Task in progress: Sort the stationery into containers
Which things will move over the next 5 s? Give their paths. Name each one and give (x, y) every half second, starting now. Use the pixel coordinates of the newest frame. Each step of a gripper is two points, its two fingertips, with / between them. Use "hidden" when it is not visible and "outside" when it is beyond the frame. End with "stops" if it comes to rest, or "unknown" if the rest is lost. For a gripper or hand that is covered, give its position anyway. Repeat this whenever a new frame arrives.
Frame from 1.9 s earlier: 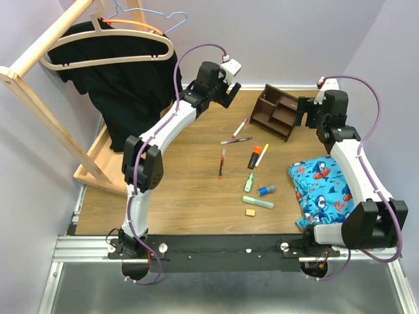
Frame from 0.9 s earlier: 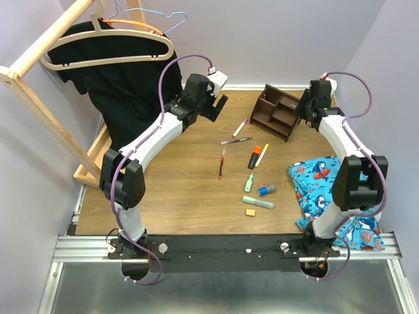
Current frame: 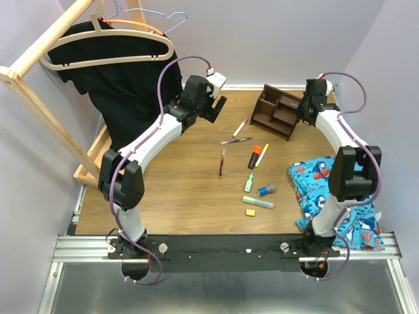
brown wooden desk organizer: (276, 112) (267, 110) (255, 111) (253, 110) stops
pink and white marker: (240, 128) (238, 128) (228, 128) stops
black highlighter with orange cap: (254, 158) (254, 158) (254, 158) (254, 158) (254, 158) (254, 158) (254, 158) (253, 158) (253, 158) (251, 150) (244, 109)
robot's left gripper: (195, 99)/(214, 111) (192, 104)/(211, 116) (189, 114)/(207, 125) (189, 115)/(207, 127) (189, 115)/(207, 127) (186, 112)/(205, 123) (172, 127)/(193, 137) (164, 134)/(186, 142) (163, 135)/(184, 143) (163, 134)/(184, 142) (164, 127)/(185, 136)
robot's right gripper: (299, 115)/(299, 115) (291, 111)/(291, 111) (277, 108)/(277, 108) (275, 107)/(275, 107) (273, 103)/(273, 103) (269, 106)/(278, 108) (253, 135)/(261, 138) (250, 151)/(257, 154) (251, 151)/(258, 153) (252, 149)/(256, 150) (242, 103)/(247, 103)

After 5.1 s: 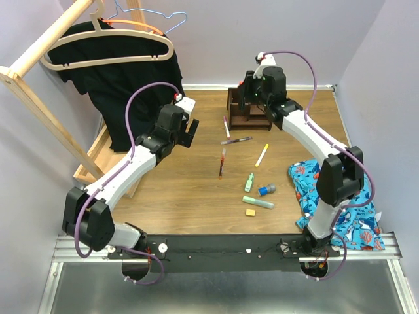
black highlighter with orange cap: (242, 95) (238, 84) hidden (239, 103) (236, 101) (237, 101) (237, 101) (237, 101) (237, 101) (237, 101) hidden
pale green highlighter: (258, 202) (258, 202) (258, 202) (258, 202) (258, 202) (258, 202) (258, 202) (258, 202) (258, 202) (258, 203) (232, 160)
robot's left gripper: (165, 126)/(186, 134) (166, 125)/(187, 133) (166, 125)/(186, 134) (166, 125)/(187, 133) (163, 125)/(185, 133) (151, 128)/(172, 135) (146, 125)/(169, 134) (134, 126)/(158, 132) (132, 127)/(156, 131) (134, 128)/(158, 132) (140, 128)/(163, 134)
robot's right gripper: (239, 87)/(245, 86) (235, 75)/(240, 74) (236, 81)/(241, 80) (237, 84)/(243, 83) (232, 89)/(244, 86) (234, 151)/(240, 142) (245, 191)/(250, 183) (246, 199)/(251, 191) (247, 204)/(251, 195) (248, 202)/(250, 199) (218, 162)/(219, 158)

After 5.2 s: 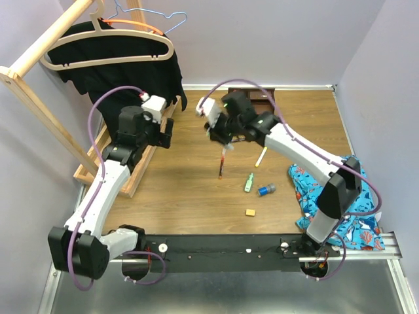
pale green highlighter: (220, 139) (231, 90) (239, 87) (241, 92) (240, 99) (240, 99) (240, 99) (240, 99) (240, 99) hidden hidden
yellow and white marker: (262, 155) (262, 155) (262, 155) (262, 155) (262, 155) (262, 155) (262, 155) (262, 155) (258, 140) (240, 102) hidden
robot's left gripper: (149, 126)/(171, 134) (168, 133)/(187, 145) (175, 122)/(193, 134) (177, 118)/(195, 130) (175, 123)/(194, 135) (177, 132)/(196, 144) (180, 136)/(198, 150) (179, 137)/(198, 150) (180, 135)/(198, 149) (177, 132)/(196, 145) (177, 129)/(196, 142)
robot's right gripper: (212, 138)/(213, 135) (227, 83)/(230, 81) (236, 74)/(239, 73) (238, 83)/(241, 81) (240, 89)/(250, 86) (261, 123)/(269, 125) (265, 146)/(270, 148) (264, 150)/(268, 152) (263, 145)/(263, 145) (240, 86)/(240, 86) (237, 81)/(237, 81)

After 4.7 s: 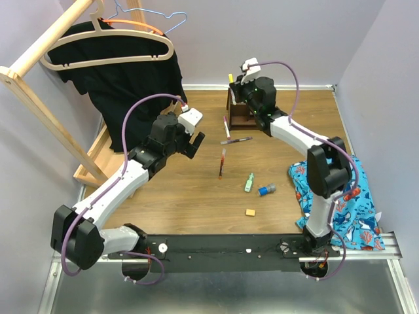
yellow and white marker: (232, 89) hidden hidden (244, 96) (244, 96) hidden (244, 96) stops
red pen with clear cap: (222, 164) (222, 164) (222, 164) (222, 164) (222, 164) (222, 164) (222, 164) (222, 164) (222, 164) (218, 145) (227, 114)
robot's left gripper: (178, 129)/(197, 143) (177, 129)/(196, 142) (178, 129)/(196, 142) (201, 129)/(211, 149) (217, 126)/(222, 144) (177, 137)/(194, 150) (160, 137)/(181, 145) (160, 142)/(181, 150) (160, 141)/(181, 149) (160, 137)/(181, 146) (165, 129)/(184, 139)
robot's right gripper: (233, 83)/(233, 83) (239, 80)/(239, 80) (238, 86)/(246, 83) (248, 72)/(264, 70) (246, 126)/(258, 116) (227, 137)/(234, 129) (223, 151)/(232, 150) (216, 153)/(226, 152) (220, 155)/(226, 155) (219, 150)/(219, 150) (226, 76)/(226, 76)

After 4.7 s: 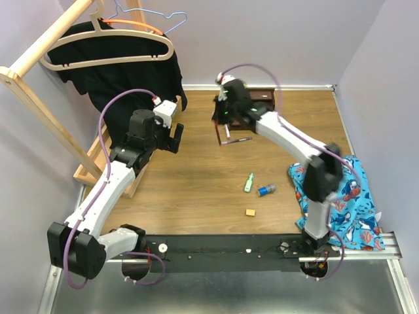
red pen with clear cap: (217, 130) (235, 102) (248, 82) (244, 86) (244, 94) hidden hidden hidden (244, 96) stops
robot's left gripper: (159, 130)/(180, 138) (167, 125)/(187, 136) (171, 123)/(190, 133) (173, 123)/(192, 134) (174, 122)/(193, 133) (175, 123)/(194, 135) (173, 126)/(192, 138) (170, 130)/(189, 142) stops
robot's right gripper: (215, 118)/(215, 118) (233, 74)/(233, 74) (247, 69)/(247, 69) (242, 74)/(242, 74) (241, 82)/(241, 82) (240, 88)/(244, 87) (233, 86)/(248, 79) (224, 129)/(226, 115) (229, 150)/(227, 137) (228, 150)/(227, 140) (227, 147)/(226, 141)

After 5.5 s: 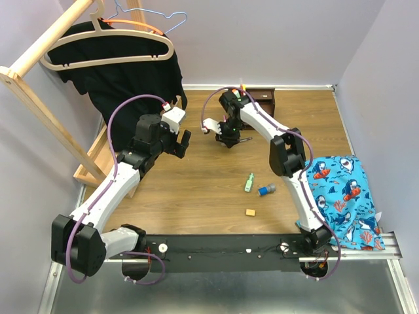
dark purple pen with clear cap: (236, 141) (236, 146) (235, 138) (236, 105) (244, 86) (247, 88) (247, 94) hidden hidden (245, 96) (245, 96)
robot's left gripper: (169, 133)/(188, 143) (169, 133)/(188, 143) (169, 133)/(188, 143) (170, 133)/(189, 143) (171, 133)/(190, 143) (173, 131)/(192, 140) (174, 129)/(193, 139) (175, 129)/(194, 139) (175, 126)/(194, 136) (168, 130)/(188, 141) (167, 133)/(187, 144)
robot's right gripper: (228, 149)/(227, 144) (228, 148)/(228, 148) (219, 140)/(219, 139) (228, 95)/(228, 95) (238, 75)/(239, 74) (243, 76)/(244, 76) (242, 82)/(242, 82) (240, 91)/(249, 88) (227, 112)/(238, 110) (220, 126)/(228, 126) (222, 130)/(229, 129)

